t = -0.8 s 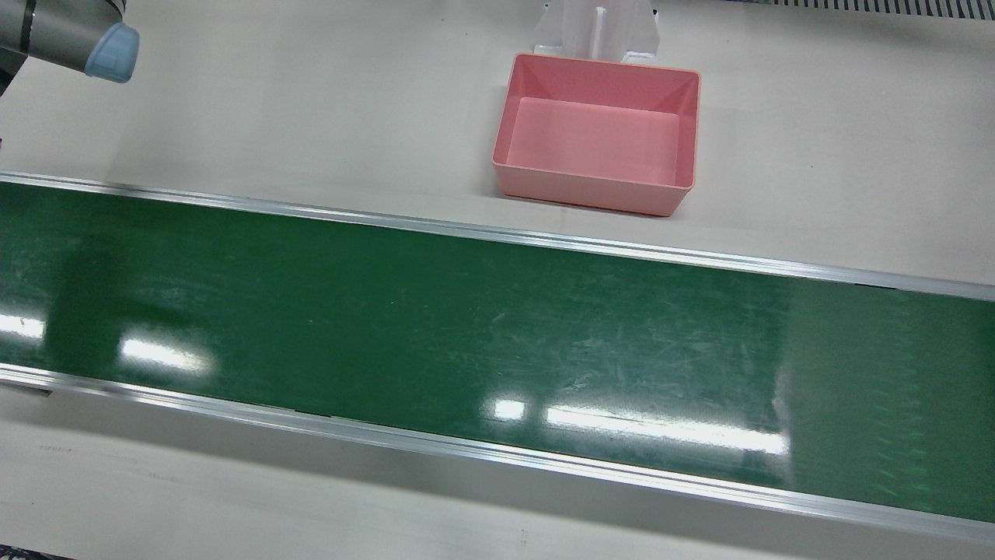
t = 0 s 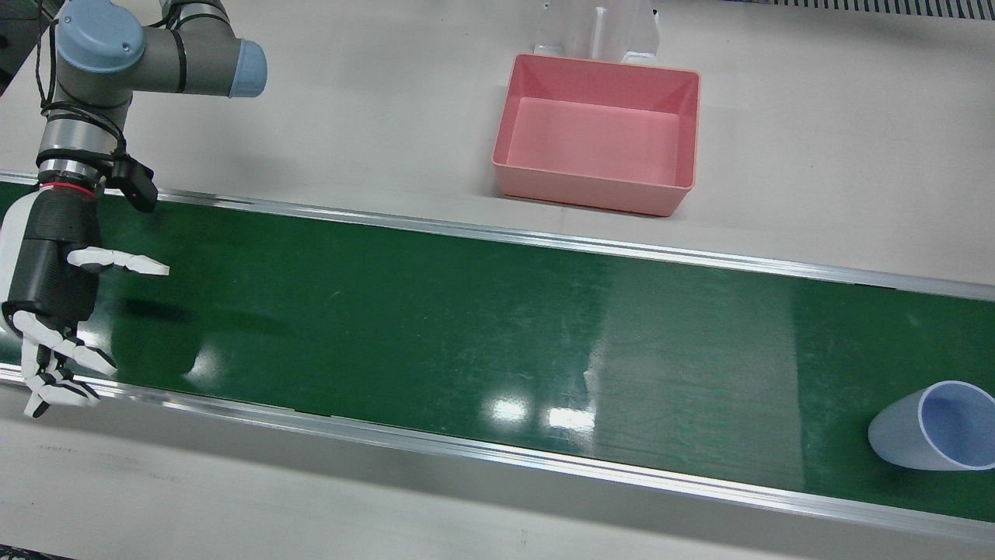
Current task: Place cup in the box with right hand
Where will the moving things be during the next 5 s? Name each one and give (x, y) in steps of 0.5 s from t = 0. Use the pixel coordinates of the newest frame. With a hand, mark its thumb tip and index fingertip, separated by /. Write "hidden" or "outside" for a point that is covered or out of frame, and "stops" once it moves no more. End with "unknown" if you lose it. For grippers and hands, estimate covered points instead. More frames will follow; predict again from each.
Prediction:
blue plastic cup: (937, 428) (809, 408) (681, 388) (552, 368) (427, 350) (334, 340) (241, 330) (170, 314) (181, 279) (265, 215) (418, 125)
five-fingered robot hand: (168, 271)/(115, 370) (188, 274)/(136, 372) (208, 278)/(156, 374) (212, 288)/(165, 375) (213, 299)/(169, 375) (215, 300)/(168, 376) (218, 301)/(166, 377) (216, 292)/(167, 369) (203, 245)/(177, 326) (268, 180)/(267, 258) (409, 99)/(433, 168)

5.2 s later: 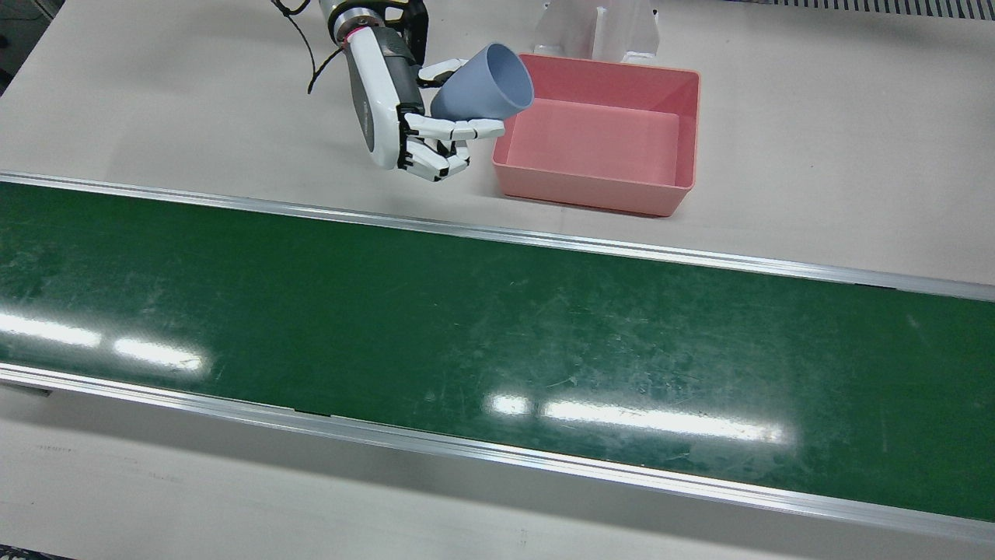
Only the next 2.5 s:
blue plastic cup: (483, 87) (512, 109) (541, 130) (566, 149) (546, 148) (535, 148)
five-fingered robot hand: (470, 64)/(504, 129) (511, 50)/(543, 125) (552, 36)/(583, 121) (584, 23)/(612, 115) (523, 15)/(537, 94) (487, 11)/(491, 81)

